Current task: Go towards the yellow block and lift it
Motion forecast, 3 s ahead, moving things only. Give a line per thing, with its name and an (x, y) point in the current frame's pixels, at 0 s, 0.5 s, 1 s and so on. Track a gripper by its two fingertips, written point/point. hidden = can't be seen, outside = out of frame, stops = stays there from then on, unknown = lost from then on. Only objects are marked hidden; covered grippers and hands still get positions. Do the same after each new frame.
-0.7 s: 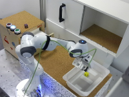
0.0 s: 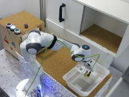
yellow block: (86, 74) (86, 74) (86, 74) (86, 74) (87, 74) (87, 73) (87, 71)
gripper: (90, 72)/(84, 68) (92, 73)/(85, 69) (91, 73)/(84, 69) (90, 74)/(84, 70) (89, 75)/(85, 72) (89, 74)/(87, 72) (90, 69)/(88, 68)

